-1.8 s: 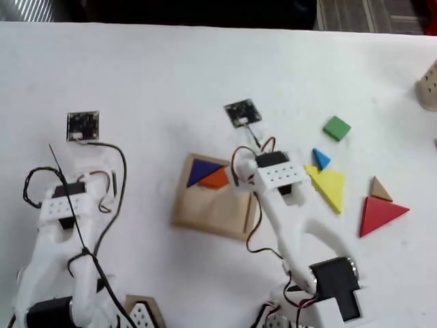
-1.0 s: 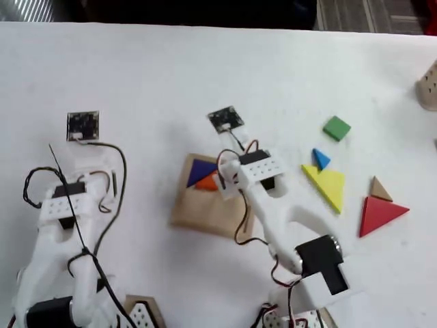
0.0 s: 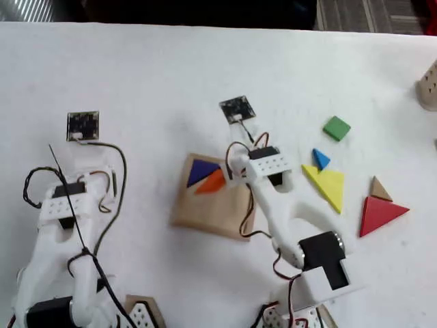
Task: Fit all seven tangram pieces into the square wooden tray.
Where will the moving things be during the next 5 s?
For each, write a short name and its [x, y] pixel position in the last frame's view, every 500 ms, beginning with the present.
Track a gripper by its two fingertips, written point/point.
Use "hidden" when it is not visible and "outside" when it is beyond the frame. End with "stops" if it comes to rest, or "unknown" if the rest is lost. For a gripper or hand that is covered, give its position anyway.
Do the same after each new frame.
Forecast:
orange parallelogram: [212, 182] [204, 189] [195, 197] [192, 199] stops
right gripper: [232, 177]/[238, 175] [222, 182]/[228, 179] [212, 186]/[217, 183] [204, 191]/[210, 188] [203, 191]/[209, 187] [237, 179]/[243, 177] [295, 175]/[302, 175] [316, 178]/[323, 178] [311, 179]/[318, 180] [306, 181]/[312, 181] [327, 183]/[334, 184]

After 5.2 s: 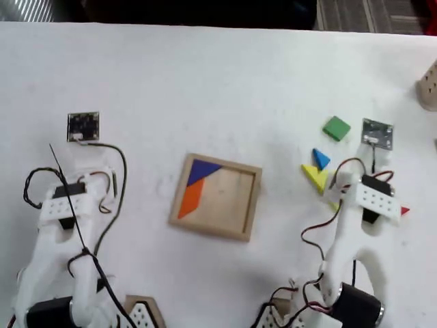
large red triangle: [380, 214] [380, 214] [380, 214] [381, 215] [381, 216] [382, 218] [383, 224] stops
right gripper: [343, 184]/[350, 186] [371, 184]/[381, 184] [372, 189]/[384, 186] [372, 194]/[387, 187] [372, 198]/[390, 188] [373, 199]/[392, 190] [374, 203]/[389, 199] [340, 204]/[354, 201] [273, 197]/[286, 191] [221, 206]/[231, 195] [235, 213]/[244, 203]

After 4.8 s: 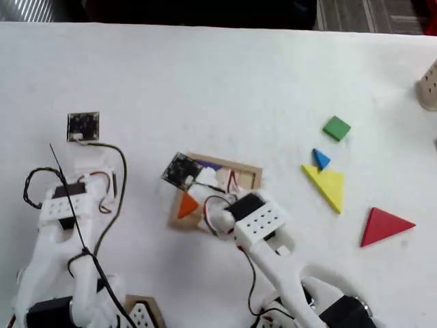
left gripper: [89, 182]/[96, 182] [110, 182]/[117, 182] [132, 182]/[139, 183] [207, 208]/[211, 214] [214, 219]/[218, 224] [226, 200]/[230, 206] [222, 203]/[226, 209] [218, 206]/[222, 211] [216, 197]/[221, 202] [206, 184]/[210, 189] [208, 187]/[213, 192]
right gripper: [214, 215]/[222, 202] [265, 210]/[277, 204] [316, 206]/[333, 206] [367, 236]/[377, 240] [363, 244]/[373, 248] [363, 244]/[373, 248] [363, 244]/[373, 248] [363, 244]/[373, 248] [362, 244]/[372, 248] [362, 244]/[372, 248] [360, 242]/[370, 245]

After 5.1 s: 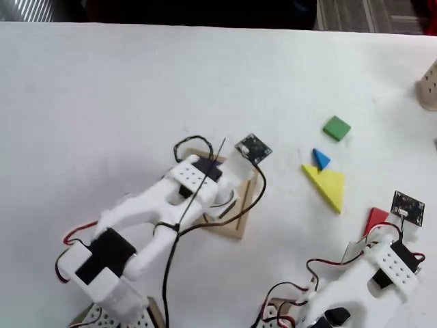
orange parallelogram: hidden hidden hidden hidden [178, 184] [184, 187] [190, 189] [203, 195] stops
small tan triangle: hidden hidden hidden hidden [194, 180] [200, 181] [207, 183] [217, 187] stops
square wooden tray: [212, 193] [212, 193] [212, 193] [201, 185] [201, 185] [208, 186] [214, 187] [227, 189] stops
purple triangle: [200, 165] [200, 165] [200, 165] hidden [189, 158] [195, 160] [200, 161] [204, 167] stops
left gripper: [210, 189]/[214, 193] [198, 174]/[203, 178] [207, 181]/[212, 185] [196, 178]/[201, 181] [158, 154]/[164, 156] [166, 166]/[172, 168] [173, 179]/[180, 181] [174, 176]/[180, 178] [122, 159]/[129, 159] [80, 167]/[87, 165] [83, 170]/[90, 169]
right gripper: [359, 241]/[369, 245] [359, 241]/[369, 245] [359, 241]/[369, 245] [359, 241]/[369, 245] [359, 241]/[369, 245] [359, 241]/[369, 245] [359, 241]/[369, 245] [359, 241]/[369, 245] [360, 241]/[370, 245] [337, 219]/[347, 220] [319, 212]/[329, 212]

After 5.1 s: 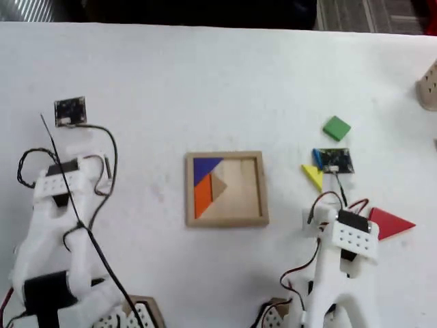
left gripper: [84, 171]/[91, 170] [96, 181]/[103, 182] [98, 184]/[104, 184] [95, 183]/[102, 183] [93, 177]/[100, 177] stops
right gripper: [314, 210]/[324, 210] [329, 213]/[339, 214] [330, 214]/[340, 215] [329, 214]/[340, 215] [329, 215]/[339, 215] [329, 215]/[340, 215] [330, 215]/[340, 215] [333, 209]/[344, 209] [323, 197]/[334, 197] [313, 184]/[324, 184] [306, 178]/[318, 177]

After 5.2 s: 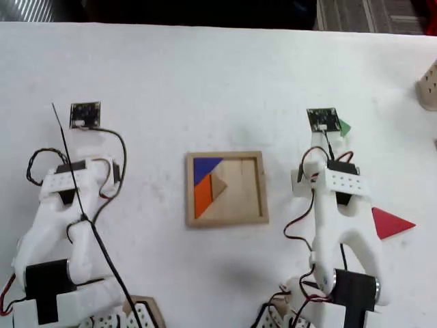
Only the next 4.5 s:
green square: [337, 128] hidden hidden hidden hidden hidden hidden [261, 176] [235, 180] [234, 176]
right gripper: [305, 178]/[318, 176] [322, 157]/[342, 150] [326, 139]/[351, 122] [328, 137]/[348, 123] [330, 135]/[345, 123] [304, 150]/[320, 140] [279, 166]/[296, 156] [252, 179]/[270, 171] [227, 184]/[244, 173] [224, 182]/[245, 168]

